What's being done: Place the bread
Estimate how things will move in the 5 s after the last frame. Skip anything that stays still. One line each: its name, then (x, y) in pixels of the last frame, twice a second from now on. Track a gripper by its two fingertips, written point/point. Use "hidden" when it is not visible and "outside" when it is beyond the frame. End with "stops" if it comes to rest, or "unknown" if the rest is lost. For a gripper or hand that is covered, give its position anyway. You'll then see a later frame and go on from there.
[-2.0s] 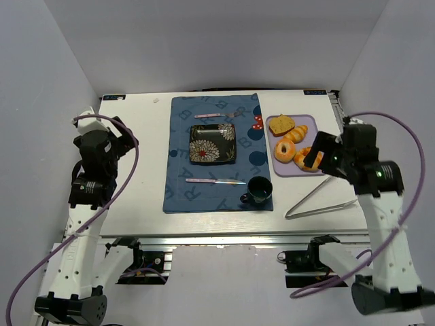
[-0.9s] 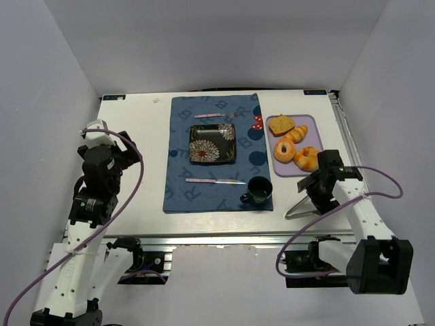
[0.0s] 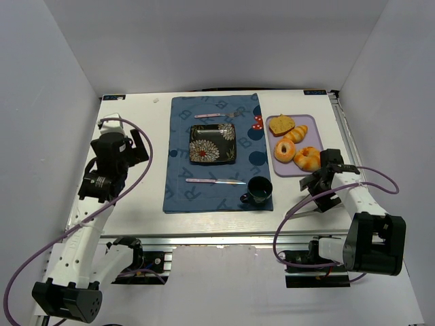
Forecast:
metal tongs: (319, 202) (319, 198) (319, 198) (319, 199) (319, 200) (329, 186) (337, 159) (316, 150) (306, 151) (301, 154) (301, 151)
robot's right gripper: (303, 191)/(315, 209) (303, 187)/(316, 205) (305, 187)/(318, 206) (303, 193)/(316, 211) (305, 195)/(316, 211) (313, 192)/(320, 202) (323, 163)/(332, 172) (306, 151)/(316, 156) (300, 154)/(310, 158) (296, 159)/(306, 162) (298, 156)/(304, 158)

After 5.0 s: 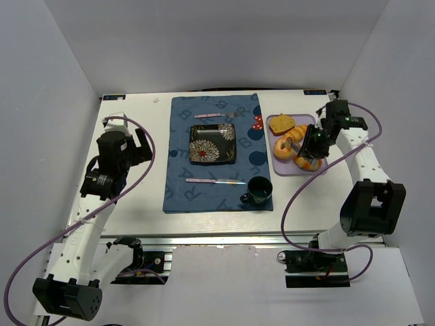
metal tongs: (301, 151) (259, 122) (227, 136) (220, 137) (223, 132) (277, 121) (301, 133) (302, 136) (300, 129) (258, 133) (237, 135)
orange bagel: (283, 148) (236, 115) (206, 135) (201, 140) stops
striped croissant: (296, 134) (296, 134) (296, 134) (296, 134) (296, 134) (296, 134) (296, 135) (296, 134) (292, 127) (244, 128) (220, 132)
robot's right gripper: (298, 156)/(304, 158) (255, 126)/(261, 126) (219, 144)/(225, 144) (217, 143)/(226, 144) (219, 138)/(229, 139) (282, 120)/(294, 127) (294, 135)/(306, 144) (294, 138)/(303, 145) (300, 129)/(306, 134) (243, 129)/(250, 130) (232, 145)/(239, 145)

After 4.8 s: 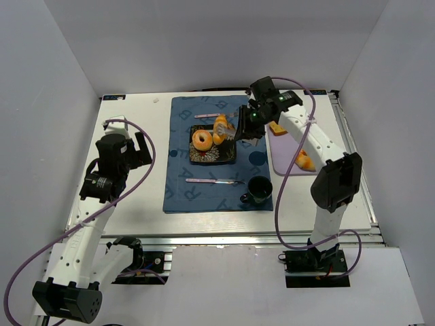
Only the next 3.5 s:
metal tongs: (238, 134) (236, 136) (233, 138) (263, 126) (326, 157) (335, 190) (322, 197) (321, 197)
striped croissant: (220, 129) (221, 136) (221, 144) stops
robot's right gripper: (234, 140)/(241, 141) (230, 147)/(240, 148) (229, 144)/(241, 145) (252, 127)/(265, 130) (324, 159)/(335, 169) (322, 193)/(329, 204) (309, 192)/(321, 209) (326, 154)/(342, 175)

